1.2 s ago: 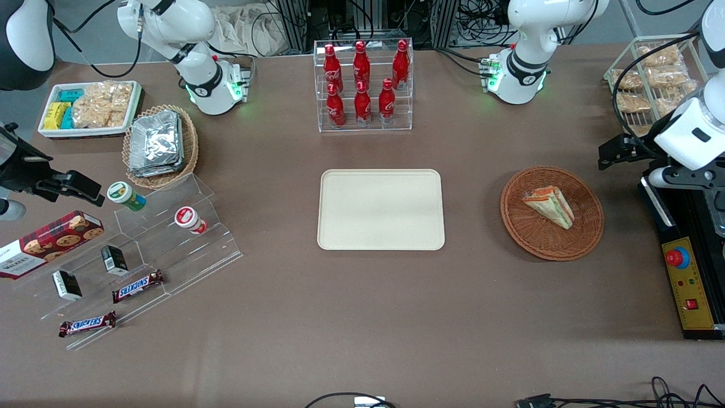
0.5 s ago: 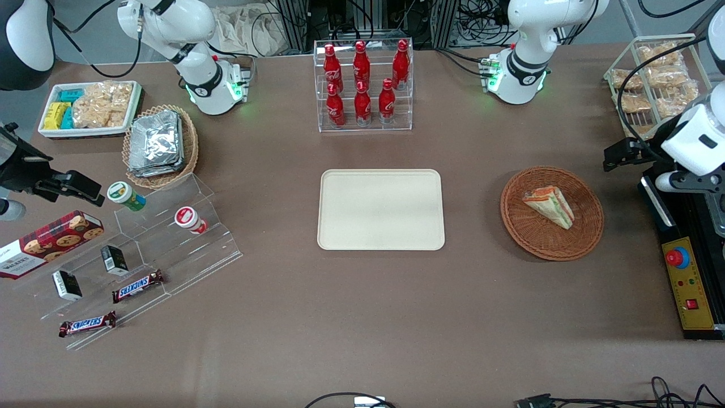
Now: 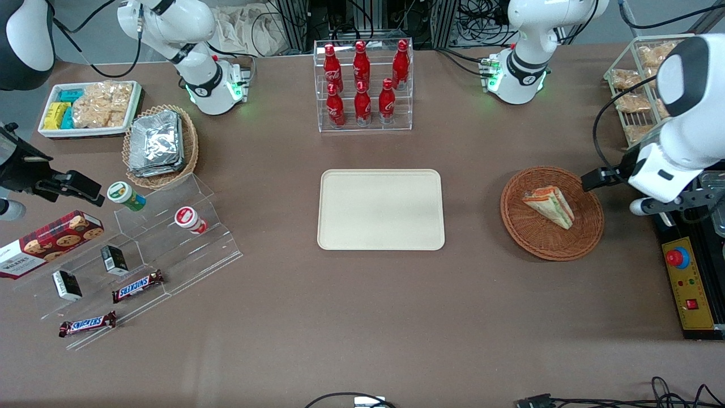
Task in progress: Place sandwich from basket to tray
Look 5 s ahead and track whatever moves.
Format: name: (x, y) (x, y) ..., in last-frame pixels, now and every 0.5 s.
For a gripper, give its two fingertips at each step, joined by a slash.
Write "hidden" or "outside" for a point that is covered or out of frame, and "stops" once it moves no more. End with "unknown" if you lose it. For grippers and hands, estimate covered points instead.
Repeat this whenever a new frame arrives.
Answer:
wrapped triangular sandwich: (551, 206) (551, 206) (551, 206) (551, 206) (551, 206) (552, 206) (556, 206) (557, 205) (544, 206) (518, 207) (485, 205)
gripper: (585, 188)/(625, 181) (562, 195)/(593, 182) (560, 200)/(586, 184) (552, 201)/(574, 183) (546, 204)/(566, 186) (542, 206)/(560, 190) (547, 204)/(554, 197) (558, 197)/(563, 194) (542, 193)/(549, 192) (511, 190)/(518, 190) (465, 184)/(471, 185)

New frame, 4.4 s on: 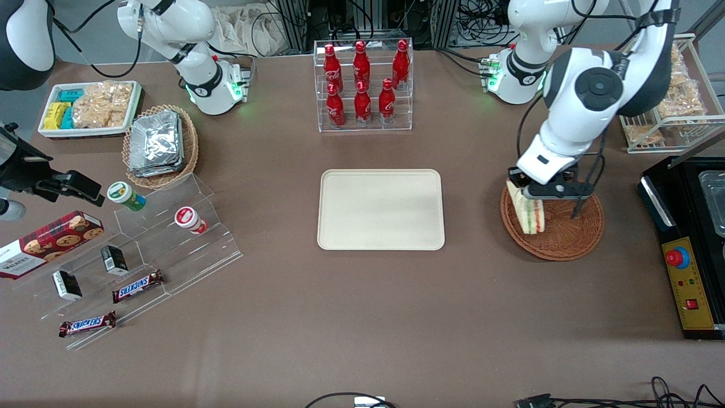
wrapped triangular sandwich: (527, 207) (493, 206) (460, 204) (432, 203) (426, 201) (420, 200) (416, 199) (416, 199) hidden (416, 199) (416, 199)
gripper: (523, 192)/(530, 192) (476, 185)/(482, 186) (448, 183)/(454, 184) (428, 187)/(434, 188) (421, 189)/(426, 190) (417, 191)/(422, 192) (410, 188)/(424, 191) (401, 194)/(430, 197) (411, 219)/(444, 214) (445, 239)/(478, 226) (466, 239)/(499, 223)

